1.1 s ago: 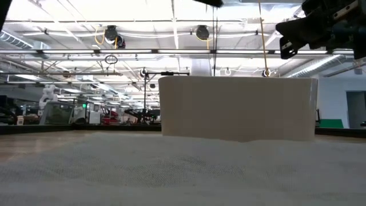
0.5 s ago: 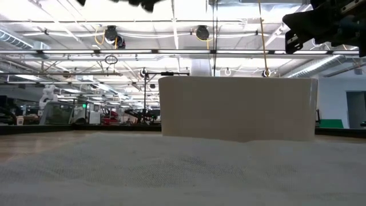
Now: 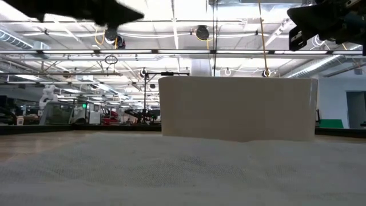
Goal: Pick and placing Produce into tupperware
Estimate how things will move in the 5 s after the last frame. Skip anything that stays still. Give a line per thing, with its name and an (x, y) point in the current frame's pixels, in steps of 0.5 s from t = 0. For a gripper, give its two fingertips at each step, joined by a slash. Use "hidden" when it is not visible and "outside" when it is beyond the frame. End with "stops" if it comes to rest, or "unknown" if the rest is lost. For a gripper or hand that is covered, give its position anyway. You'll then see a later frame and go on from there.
robot's left gripper: (146, 13)/(146, 13) (117, 42)/(117, 42) (99, 37)/(99, 37) (95, 40)/(95, 40) (91, 33)/(91, 33) (83, 27)/(83, 27) (83, 41)/(83, 41) (84, 46)/(84, 45) stops
robot's right gripper: (288, 14)/(288, 14) (291, 15)/(291, 15) (289, 25)/(289, 25) (294, 29)/(294, 29) (289, 35)/(289, 35) (289, 37)/(289, 37) stops

